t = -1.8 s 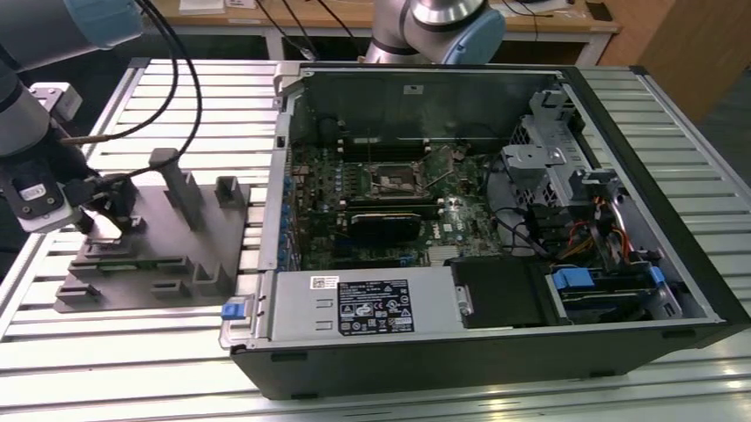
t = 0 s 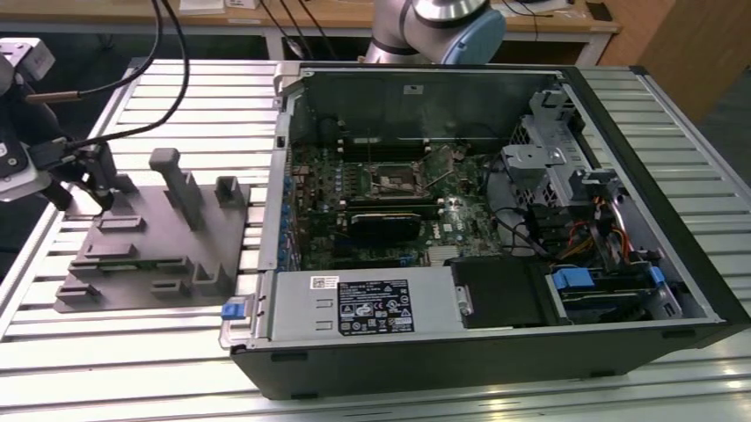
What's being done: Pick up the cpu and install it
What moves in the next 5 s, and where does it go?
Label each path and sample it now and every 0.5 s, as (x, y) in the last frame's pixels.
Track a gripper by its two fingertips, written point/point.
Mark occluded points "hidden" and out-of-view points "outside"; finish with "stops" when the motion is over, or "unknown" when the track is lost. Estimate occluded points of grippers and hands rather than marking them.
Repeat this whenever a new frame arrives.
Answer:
silver square CPU: (83, 202) (76, 194) (68, 186) (61, 178) (53, 170) (42, 159) (29, 147) (20, 134) (12, 124) (7, 118) (6, 115)
gripper: (122, 215)/(88, 216) (116, 207)/(81, 209) (110, 200)/(74, 201) (104, 192)/(67, 193) (97, 184)/(59, 185) (89, 174)/(50, 175) (81, 164)/(41, 165) (73, 153)/(31, 155) (64, 143)/(21, 144) (58, 135)/(14, 136) (58, 135)/(14, 136)

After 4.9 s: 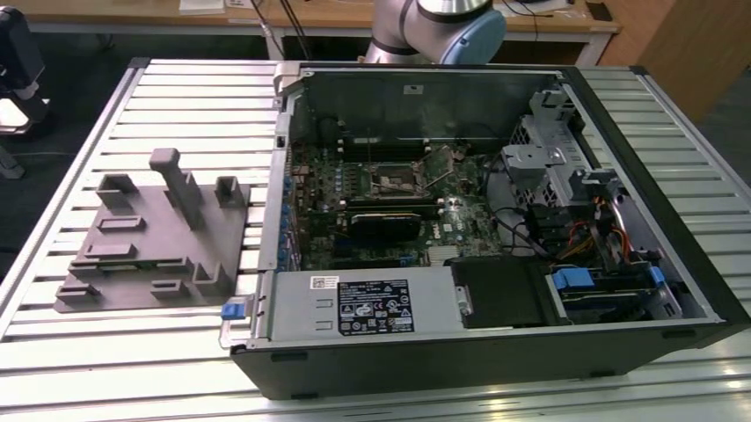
silver square CPU: (4, 115) (15, 115) (27, 115) (42, 115) (58, 114) (74, 114) (89, 114) (106, 114) (122, 114) (139, 114) (155, 114)
gripper: (58, 135)/(14, 136) (64, 135)/(20, 136) (75, 134)/(32, 135) (95, 134)/(52, 135) (107, 133)/(64, 134) (120, 133)/(77, 134) (134, 133)/(91, 134) (147, 132)/(105, 133) (163, 132)/(120, 133) (178, 132)/(136, 132) (193, 131)/(151, 132)

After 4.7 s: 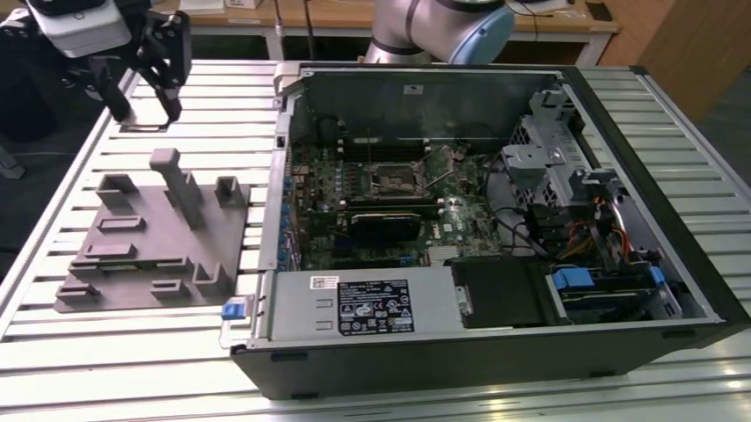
silver square CPU: (146, 114) (162, 114) (178, 114) (195, 114) (217, 114) (239, 114) (262, 113) (285, 113) (307, 113) (330, 113) (352, 113)
gripper: (184, 131)/(142, 132) (199, 131)/(157, 132) (214, 131)/(172, 132) (228, 130)/(186, 131) (248, 130)/(207, 131) (269, 129)/(228, 130) (290, 129)/(250, 130) (311, 128)/(271, 129) (332, 128)/(292, 128) (353, 127)/(313, 128) (373, 126)/(334, 127)

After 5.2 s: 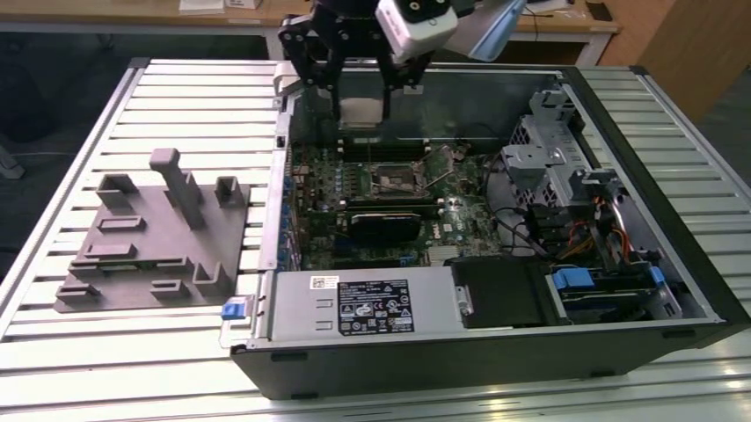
silver square CPU: (361, 113) (376, 115) (386, 119) (387, 126) (389, 132) (391, 139) (392, 144) (392, 148) stops
gripper: (381, 126)/(342, 127) (399, 126)/(360, 127) (407, 132)/(369, 132) (411, 139)/(373, 140) (410, 144)/(373, 145) (410, 150)/(373, 151) (409, 155)/(374, 156) (409, 159)/(374, 160) stops

